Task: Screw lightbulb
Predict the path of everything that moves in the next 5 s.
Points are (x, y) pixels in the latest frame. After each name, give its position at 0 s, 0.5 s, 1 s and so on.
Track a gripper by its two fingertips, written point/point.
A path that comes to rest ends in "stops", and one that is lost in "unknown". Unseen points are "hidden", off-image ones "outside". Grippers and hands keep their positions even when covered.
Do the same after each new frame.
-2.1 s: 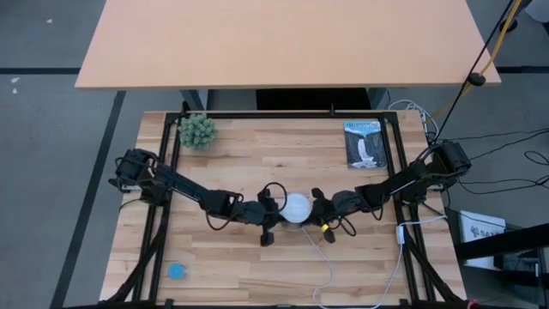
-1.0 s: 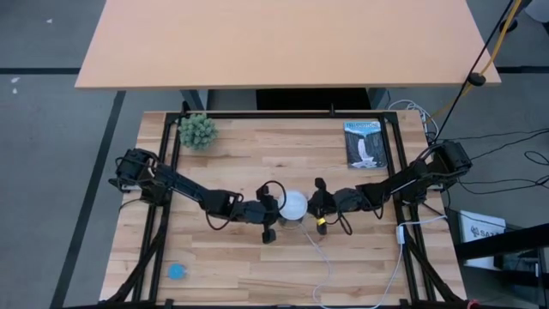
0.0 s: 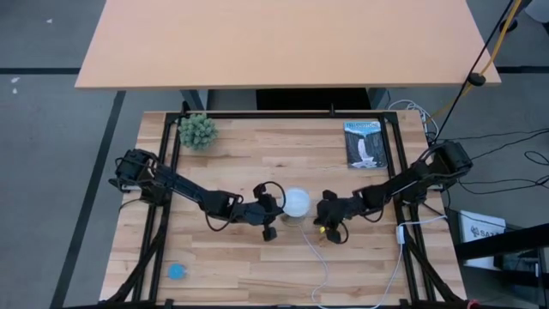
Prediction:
white lightbulb: (295, 204) (295, 204) (295, 204) (295, 204) (296, 204) (299, 204) (301, 208) (302, 219) stops
round lamp socket with white cord: (293, 215) (293, 215) (293, 215) (293, 215) (293, 215) (296, 216) (298, 219) (298, 228) stops
robot's left gripper: (286, 210)/(286, 210) (285, 211)/(285, 211) (285, 212)/(285, 212) (285, 207)/(285, 207) (293, 191)/(293, 191) (298, 198)/(298, 198) (298, 209)/(298, 209) (297, 211)/(297, 211) (296, 215)/(296, 215) (296, 210)/(296, 210) (293, 199)/(293, 199)
robot's right gripper: (313, 223)/(313, 223) (334, 210)/(334, 210) (327, 202)/(327, 202) (309, 218)/(310, 214) (296, 215)/(296, 215) (297, 214)/(297, 214) (307, 204)/(307, 204) (313, 220)/(313, 220) (308, 231)/(308, 231) (306, 228)/(306, 228) (298, 210)/(298, 210)

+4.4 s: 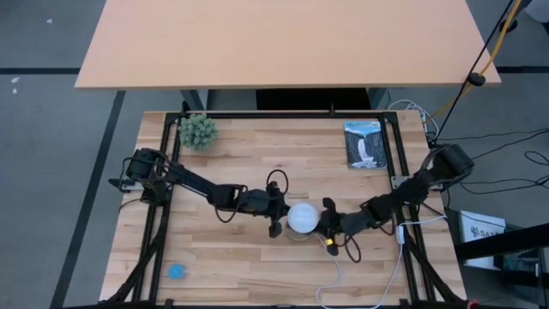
white lightbulb: (302, 219) (300, 216) (299, 213) (297, 210) (297, 210) (298, 197) (298, 197) (299, 197) (298, 208) (296, 226) (298, 238)
round lamp socket with white cord: (298, 228) (297, 226) (296, 223) (294, 221) (294, 221) (294, 209) (295, 209) (296, 209) (297, 218) (297, 233) (295, 244)
robot's left gripper: (296, 211)/(296, 211) (294, 201)/(294, 201) (292, 196)/(292, 196) (297, 205)/(297, 205) (297, 201)/(297, 201) (296, 194)/(296, 194) (296, 193)/(296, 193) (298, 198)/(298, 198) (296, 205)/(296, 205) (293, 226)/(293, 226) (293, 219)/(293, 219)
robot's right gripper: (307, 230)/(307, 230) (299, 216)/(299, 216) (304, 212)/(304, 212) (303, 223)/(303, 223) (297, 221)/(297, 221) (296, 207)/(296, 207) (298, 208)/(298, 208) (300, 203)/(300, 203) (302, 200)/(302, 200) (306, 189)/(306, 189) (311, 190)/(311, 190)

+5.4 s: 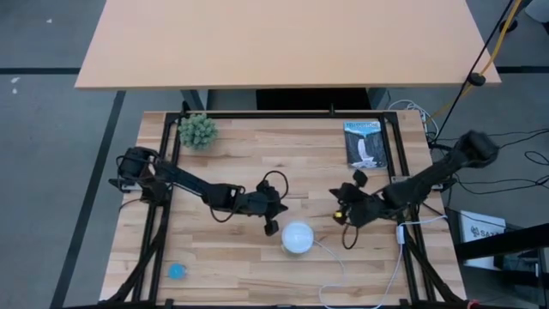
white lightbulb: (298, 238) (298, 238) (298, 238) (298, 238) (287, 218) (282, 209) (281, 208) (281, 208) (286, 209) stops
round lamp socket with white cord: (295, 244) (295, 244) (295, 244) (295, 244) (287, 227) (281, 220) (280, 219) (280, 219) (284, 219) stops
robot's left gripper: (288, 209)/(288, 209) (286, 224)/(286, 224) (285, 220)/(285, 220) (277, 224)/(277, 224) (266, 238)/(266, 238) (266, 234)/(266, 234) (262, 228)/(262, 228) (272, 225)/(272, 225) (273, 221)/(273, 221) (278, 231)/(278, 231) (277, 235)/(276, 240)
robot's right gripper: (330, 190)/(330, 190) (330, 223)/(330, 223) (315, 240)/(315, 240) (299, 250)/(299, 250) (284, 236)/(284, 236) (278, 230)/(278, 230) (298, 237)/(298, 237) (300, 239)/(300, 239) (300, 239)/(300, 239) (300, 240)/(300, 240) (296, 245)/(296, 245)

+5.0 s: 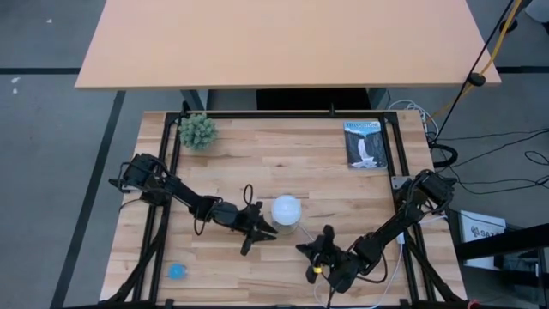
robot's left gripper: (277, 235)/(276, 240) (279, 227)/(278, 235) (280, 223)/(279, 232) (280, 222)/(280, 230) (281, 219)/(281, 227) (278, 219)/(279, 233) (278, 219)/(278, 236) (275, 214)/(276, 232) (281, 213)/(281, 232) (289, 213)/(290, 231) (293, 215)/(294, 233)

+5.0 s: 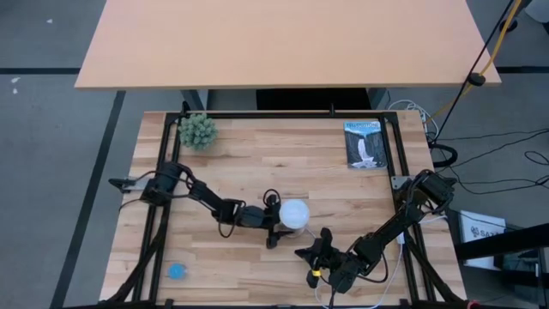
white lightbulb: (293, 215) (295, 216) (295, 214) (294, 209) (291, 207) (289, 209) (288, 211) (289, 212) (292, 216) (296, 226) (296, 238)
round lamp socket with white cord: (292, 226) (293, 227) (293, 225) (292, 220) (289, 218) (288, 221) (287, 222) (288, 223) (292, 227) (293, 236) (293, 247)
robot's left gripper: (293, 215)/(294, 233) (294, 219)/(295, 232) (294, 220)/(295, 231) (293, 213)/(294, 224) (290, 210)/(294, 220) (291, 210)/(295, 221) (292, 213)/(295, 224) (297, 215)/(300, 226) (302, 219)/(304, 231) (302, 229)/(303, 242) (303, 246)/(301, 258)
robot's right gripper: (295, 251)/(295, 251) (295, 251)/(295, 251) (292, 243)/(292, 243) (303, 247)/(303, 247) (311, 223)/(311, 223) (296, 228)/(298, 225) (296, 226)/(302, 216) (291, 221)/(299, 208) (291, 219)/(297, 208) (292, 226)/(297, 218) (292, 240)/(295, 231)

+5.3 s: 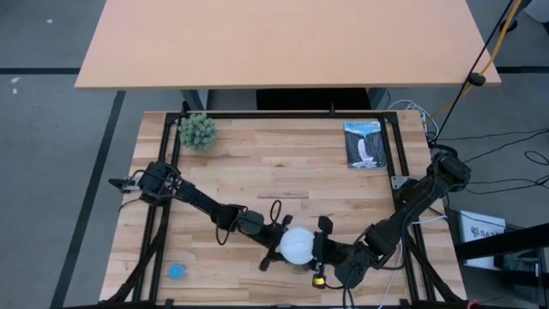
white lightbulb: (298, 245) (301, 234) (321, 219) (332, 209) (330, 204) (328, 198) stops
round lamp socket with white cord: (295, 255) (296, 247) (296, 231) (292, 212) (289, 204) (290, 205) (291, 205) (291, 206) (293, 209) stops
robot's left gripper: (301, 256)/(296, 268) (300, 257)/(293, 267) (302, 228)/(300, 239) (292, 201)/(294, 212) (289, 200)/(291, 210) (289, 199)/(292, 211) (288, 199)/(292, 215) (288, 202)/(292, 217) (292, 205)/(293, 221) (265, 198)/(266, 216) (244, 202)/(244, 220)
robot's right gripper: (294, 250)/(296, 240) (293, 241)/(295, 230) (315, 225)/(320, 216) (330, 219)/(336, 213) (329, 217)/(335, 212) (328, 209)/(334, 203) (329, 206)/(335, 200) (327, 207)/(336, 198) (329, 201)/(338, 191) (335, 214)/(342, 201) (344, 215)/(351, 201)

